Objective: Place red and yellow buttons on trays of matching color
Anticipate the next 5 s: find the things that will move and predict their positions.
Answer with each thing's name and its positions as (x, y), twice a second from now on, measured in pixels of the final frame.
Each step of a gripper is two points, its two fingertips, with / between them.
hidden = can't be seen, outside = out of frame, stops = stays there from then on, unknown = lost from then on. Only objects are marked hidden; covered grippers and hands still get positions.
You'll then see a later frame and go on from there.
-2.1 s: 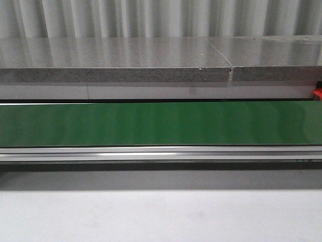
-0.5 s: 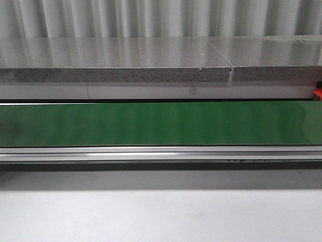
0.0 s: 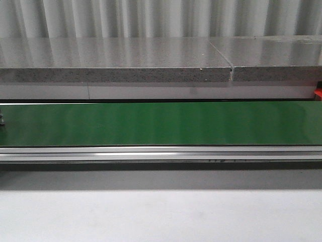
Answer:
red mushroom push button: (1, 117) (5, 105) (18, 104) (34, 103) (53, 103) (72, 103) (89, 103) (107, 103) (125, 102) (144, 102) (163, 102)

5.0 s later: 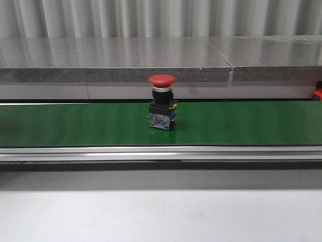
red mushroom push button: (163, 102) (181, 102) (199, 102) (217, 101) (235, 101) (255, 101) (273, 101) (290, 97) (306, 93) hidden hidden
yellow mushroom push button: hidden hidden (4, 112) (14, 105) (29, 104) (48, 104) (66, 104) (84, 104) (103, 103) (122, 103) (142, 103)

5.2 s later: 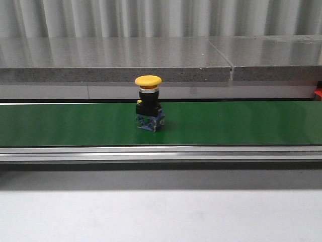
yellow mushroom push button: (149, 103) (167, 103) (185, 103) (202, 103) (222, 103) (240, 102) hidden hidden hidden hidden hidden
black gripper: outside outside outside outside (275, 81)/(317, 77) (248, 88)/(289, 84) outside outside outside outside outside

